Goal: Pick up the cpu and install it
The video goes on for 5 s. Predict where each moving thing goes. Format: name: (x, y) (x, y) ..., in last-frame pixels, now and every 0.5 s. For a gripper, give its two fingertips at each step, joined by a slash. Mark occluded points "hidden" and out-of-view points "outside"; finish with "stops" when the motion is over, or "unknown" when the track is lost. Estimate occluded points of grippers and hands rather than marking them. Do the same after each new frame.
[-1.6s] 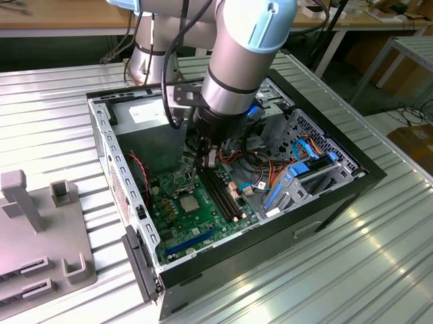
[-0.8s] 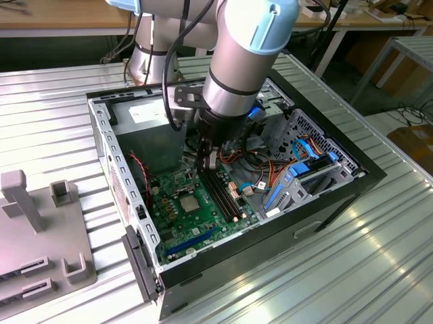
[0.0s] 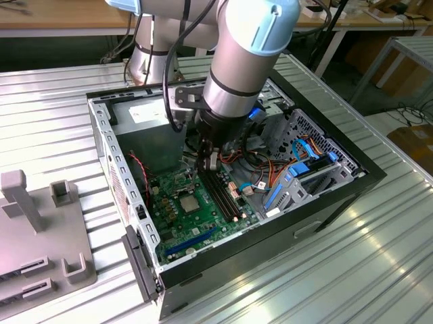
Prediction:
metal CPU socket load plate: (183, 182) (183, 182) (183, 182) (183, 183) (183, 184) (183, 187) (187, 198) (189, 202) stops

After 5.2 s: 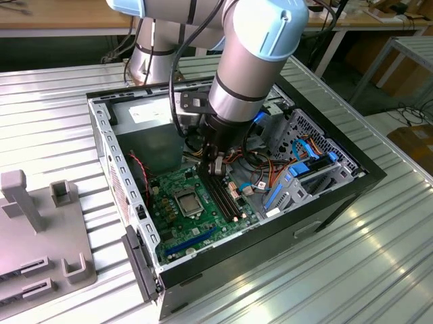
gripper: (204, 172)/(204, 172) (205, 168)/(205, 168) (204, 164)/(204, 164) (203, 161)/(203, 162) (202, 161)/(202, 161) (201, 159)/(201, 160) (200, 159)/(200, 159) (198, 159)/(198, 160) (197, 160)/(197, 160) stops

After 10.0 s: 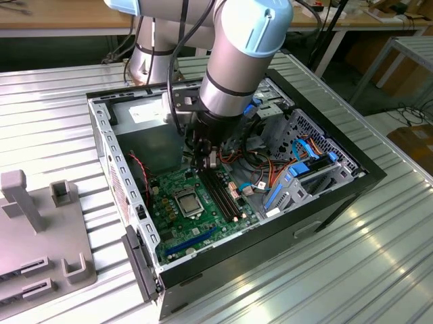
gripper: (196, 167)/(196, 167) (196, 168)/(196, 168) (197, 169)/(197, 169) (197, 170)/(197, 170) (197, 170)/(197, 171) (197, 171)/(197, 171) (198, 172)/(198, 173) (199, 173)/(199, 173) stops

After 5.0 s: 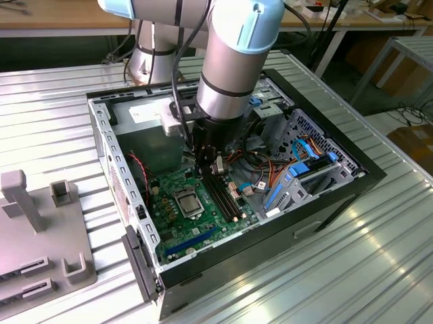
gripper: (200, 175)/(200, 176) (201, 178)/(201, 178) (202, 180)/(202, 180) (202, 181)/(202, 182) (203, 183)/(203, 183) (204, 185)/(204, 185) (204, 185)/(204, 185) (204, 186)/(204, 186) (204, 187)/(204, 188) (204, 189)/(205, 190) (205, 192)/(205, 192)

